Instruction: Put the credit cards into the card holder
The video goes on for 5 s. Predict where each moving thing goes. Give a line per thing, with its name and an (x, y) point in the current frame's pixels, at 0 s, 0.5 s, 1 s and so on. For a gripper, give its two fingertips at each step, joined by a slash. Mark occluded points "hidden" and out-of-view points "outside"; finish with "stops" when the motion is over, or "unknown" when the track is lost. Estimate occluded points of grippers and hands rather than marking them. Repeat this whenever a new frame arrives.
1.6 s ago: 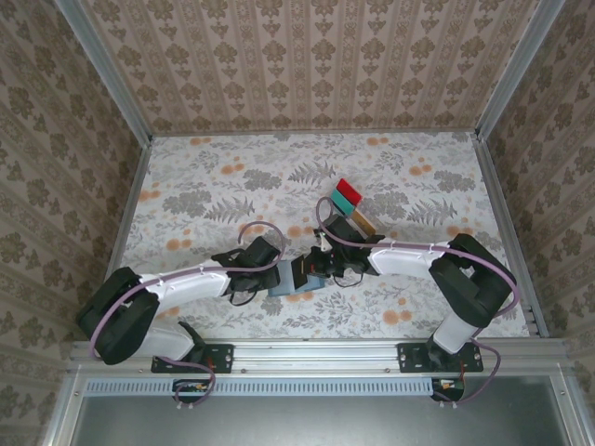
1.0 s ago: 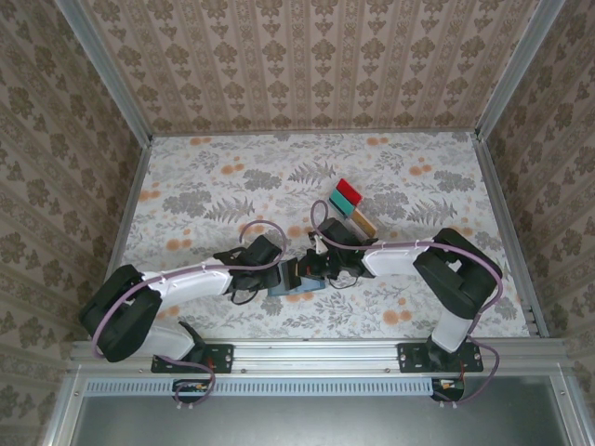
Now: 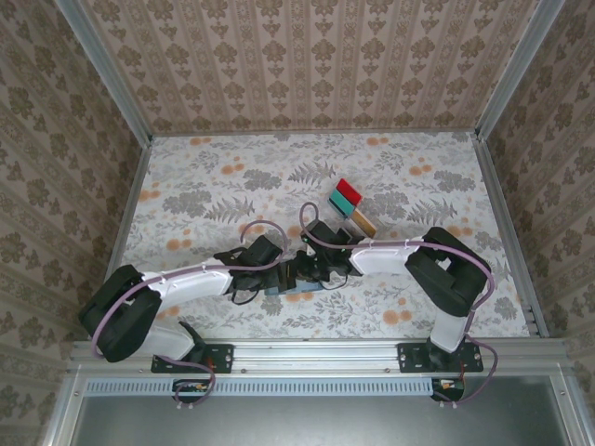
robot's left gripper: (264, 278)/(275, 276) (264, 278)/(276, 276) (265, 278)/(276, 276) (266, 278)/(277, 275) (266, 278)/(276, 276) (266, 278)/(276, 276) (266, 278)/(276, 276) (266, 278)/(277, 276) (267, 278)/(277, 276) (267, 277)/(278, 276) (266, 264)/(283, 262)
robot's right gripper: (291, 275)/(294, 276) (289, 275)/(295, 277) (293, 276)/(295, 276) (287, 274)/(291, 275) (290, 275)/(296, 275) (287, 271)/(292, 272) (291, 269)/(296, 270) (289, 273)/(292, 273) (298, 263)/(304, 263) (315, 273)/(320, 274) (342, 226)/(354, 225)

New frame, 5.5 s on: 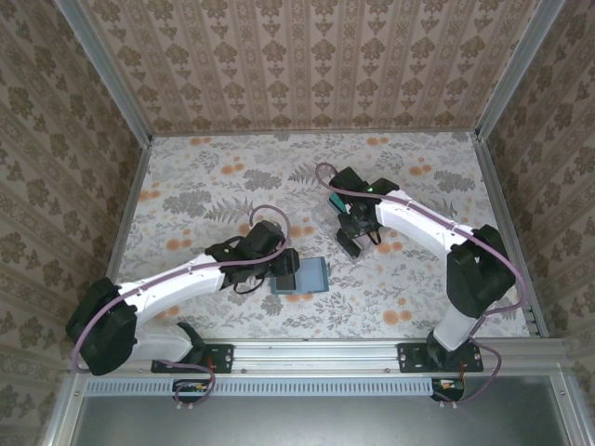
robot's right gripper: (354, 229)/(364, 226) (354, 230)/(363, 225) (357, 227)/(363, 224) (359, 226)/(361, 225) (356, 229)/(362, 225) (359, 227)/(365, 223) (362, 222)/(364, 221) (359, 227)/(368, 221) (363, 226)/(369, 221) stops

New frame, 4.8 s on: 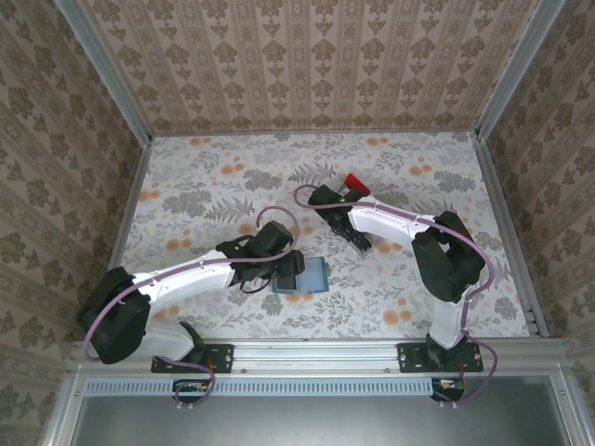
clear rack with coloured cards: (354, 213) (356, 211) (357, 210) (358, 209) (359, 208) (359, 208) (360, 207) (362, 206) stops
robot's right gripper: (364, 226)/(371, 220) (367, 222)/(371, 219) (369, 221)/(372, 219) (370, 220)/(373, 218) (369, 221)/(372, 219) (371, 219)/(374, 217) (372, 219)/(378, 215) stops

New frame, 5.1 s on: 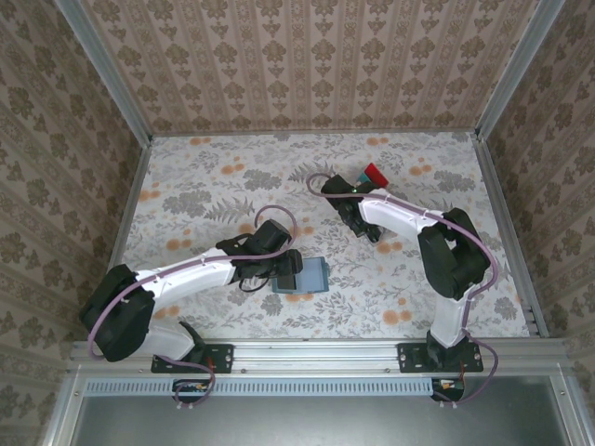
pink patterned credit card: hidden hidden hidden hidden hidden hidden hidden (303, 226) (297, 223) (294, 221) (292, 220)
robot's left gripper: (277, 267)/(296, 264) (276, 266)/(296, 263) (276, 266)/(295, 263) (277, 268)/(296, 265) (277, 267)/(296, 264) (275, 262)/(295, 258) (278, 242)/(295, 232) (288, 230)/(299, 220) (292, 220)/(293, 219) stops
robot's right gripper: (375, 219)/(376, 219) (359, 225)/(360, 225) (354, 229)/(358, 228) (356, 227)/(358, 226) (358, 225)/(358, 224) (361, 221)/(362, 221) (327, 227)/(328, 227) (312, 225)/(312, 226) (306, 224)/(307, 226) (297, 225)/(302, 229) (297, 226)/(300, 229)

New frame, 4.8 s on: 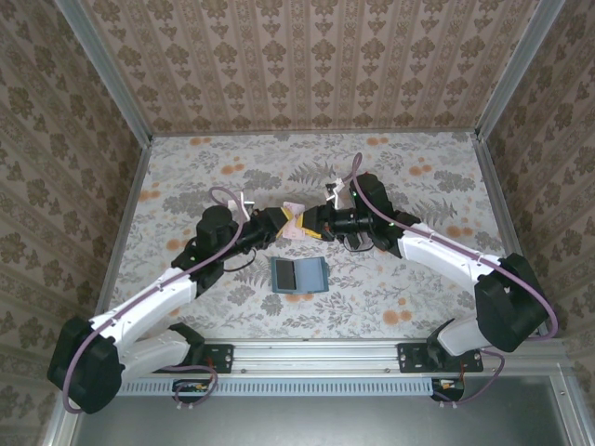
pink patterned credit card: (293, 220) (292, 221) (291, 222) (287, 223) (283, 227) (281, 240) (281, 243) (282, 245) (286, 253) (291, 267) (291, 272)
pink patterned credit card: (294, 221) (295, 221) (296, 222) (307, 221) (318, 220) hidden hidden hidden hidden hidden hidden
robot's left gripper: (290, 218)/(292, 215) (289, 221)/(290, 218) (287, 221)/(287, 219) (283, 222)/(284, 221) (274, 225)/(274, 225) (276, 239)/(276, 239) (277, 241)/(277, 241) (277, 243)/(277, 243) (281, 249)/(281, 249) (287, 264)/(288, 264) (287, 268)/(287, 268)
robot's right gripper: (296, 225)/(300, 228) (298, 226)/(302, 229) (301, 224)/(303, 225) (308, 223)/(308, 223) (330, 219)/(330, 220) (365, 226)/(366, 226) (365, 228)/(366, 227) (363, 227)/(365, 226) (360, 224)/(367, 222) (311, 262)/(318, 261) (322, 267)/(328, 267)

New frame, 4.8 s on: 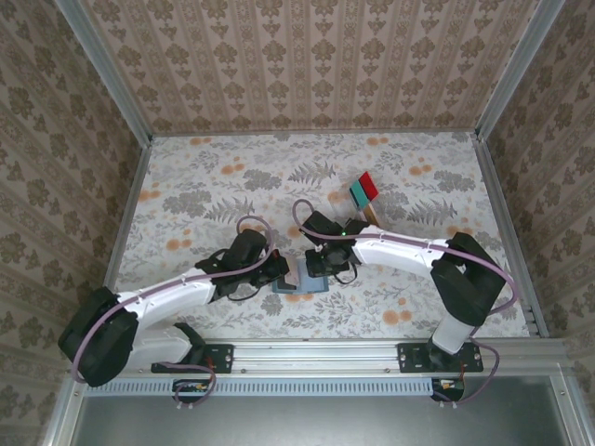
blue card holder: (299, 276) (299, 276) (299, 276) (299, 276) (299, 276) (299, 276) (299, 276) (298, 279) (296, 279) (291, 279) (286, 280)
black credit card: (285, 275) (285, 275) (285, 275) (285, 275) (285, 275) (285, 275) (285, 275) (283, 281) (281, 281) (277, 282) (272, 283)
pink patterned credit card: (290, 271) (291, 272) (293, 273) (294, 274) (297, 274) (297, 274) (300, 275) (301, 278) (300, 278) (297, 278) (294, 279)
robot's left gripper: (287, 267)/(287, 267) (287, 269)/(287, 269) (289, 271)/(289, 270) (291, 272)/(291, 271) (295, 271)/(296, 271) (295, 272)/(295, 272) (295, 273)/(299, 273) (291, 278)/(298, 278) (292, 279)/(300, 278) (287, 279)/(298, 277) (282, 280)/(299, 277)
robot's right gripper: (313, 270)/(320, 269) (330, 272)/(336, 272) (331, 275)/(337, 274) (331, 275)/(337, 275) (331, 275)/(337, 275) (331, 275)/(337, 275) (331, 275)/(337, 275) (329, 275)/(335, 274) (328, 274)/(332, 274) (322, 274)/(325, 274) (320, 274)/(322, 274)

